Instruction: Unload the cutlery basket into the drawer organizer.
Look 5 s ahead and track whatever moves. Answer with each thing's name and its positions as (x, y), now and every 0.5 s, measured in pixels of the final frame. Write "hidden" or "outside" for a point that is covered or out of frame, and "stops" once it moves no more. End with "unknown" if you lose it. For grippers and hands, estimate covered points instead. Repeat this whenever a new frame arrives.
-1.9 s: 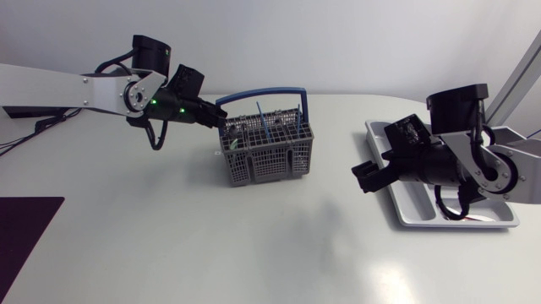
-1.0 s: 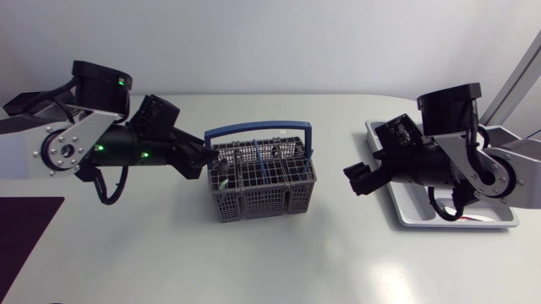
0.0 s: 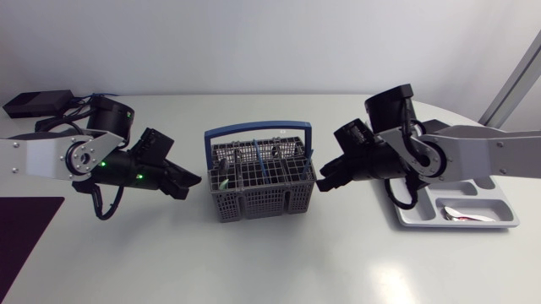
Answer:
light green plastic spoon: (227, 193) (221, 184) (225, 181) (226, 183) (228, 184) (228, 184) (223, 182) (223, 182) (223, 182) hidden hidden
robot's left gripper: (195, 178) (204, 167) (209, 165) (205, 170) (201, 169) (201, 169) (202, 167) (201, 167) (171, 153) (195, 162) (215, 163)
robot's right gripper: (327, 170) (313, 177) (316, 174) (316, 169) (314, 167) (330, 176) (314, 182) (320, 179) (339, 175) (341, 181) (340, 182)

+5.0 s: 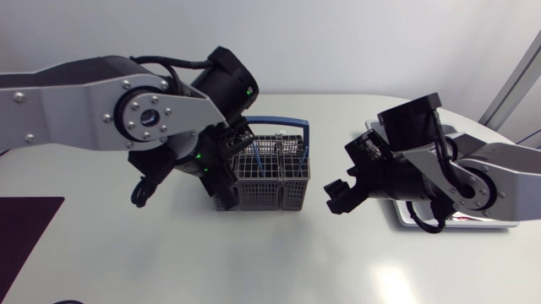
robot's left gripper: (215, 163) (219, 172) (217, 167) (218, 167) (218, 167) (217, 164) (211, 145) (197, 122) (199, 94) (271, 136) (298, 147)
robot's right gripper: (340, 182) (339, 184) (338, 184) (338, 184) (339, 186) (338, 185) (338, 186) (339, 185) (354, 170) (358, 172) (337, 186)

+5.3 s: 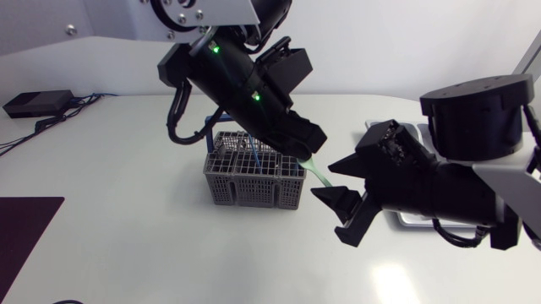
light green plastic spoon: (321, 177) (323, 179) (322, 182) (322, 185) (321, 188) (320, 199) (373, 199) (429, 191) (472, 191) (482, 204) (476, 214)
robot's left gripper: (303, 151) (304, 152) (304, 156) (303, 158) (303, 158) (300, 133) (252, 89) (211, 101) (199, 105) (206, 106) (210, 108)
robot's right gripper: (327, 181) (320, 179) (317, 178) (318, 182) (318, 183) (316, 195) (363, 208) (420, 188) (467, 191) (481, 202) (467, 213)

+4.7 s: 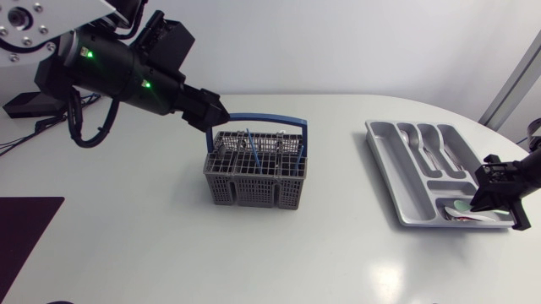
light green plastic spoon: (480, 209) (473, 217) stops
blue chopstick: (257, 158) (257, 158) (257, 158) (257, 158) (257, 158) (257, 158) (257, 158) (257, 158) (256, 153) (253, 139) (250, 125)
robot's left gripper: (210, 109) (210, 108) (205, 125) (218, 133) (232, 137) (244, 143) (249, 138) (254, 136) (254, 136) (250, 125) (238, 91)
robot's right gripper: (475, 208) (476, 201) (446, 160) (390, 178) (361, 186) (357, 188) (356, 190) (356, 190) (356, 190) (355, 193) (356, 197)

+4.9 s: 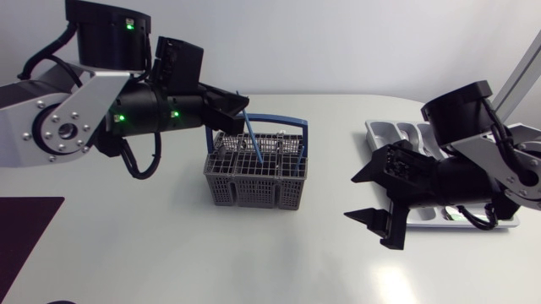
blue chopstick: (250, 128) (249, 111) (276, 134) (288, 141) (287, 141) (286, 142) (293, 153) (303, 166) (380, 136) (410, 147) (405, 163)
robot's left gripper: (241, 98) (232, 76) (262, 92) (276, 99) (276, 99) (276, 100) (278, 86) (247, 43) (255, 70) (269, 138) (272, 145)
robot's right gripper: (354, 198) (354, 178) (333, 161) (307, 156) (295, 156) (292, 156) (289, 166) (310, 179) (387, 149) (417, 157) (407, 171)

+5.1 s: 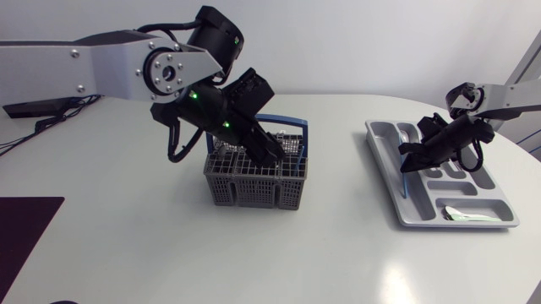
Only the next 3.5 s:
blue chopstick: (297, 168) (297, 168) (297, 168) (297, 168) (297, 168) (296, 168) (297, 163) (290, 122)
robot's left gripper: (272, 145) (274, 145) (292, 155) (296, 151) (298, 152) (299, 156) (299, 152) (291, 103)
robot's right gripper: (405, 170) (405, 165) (411, 167) (407, 173) (400, 179) (399, 179) (399, 180) (388, 177)

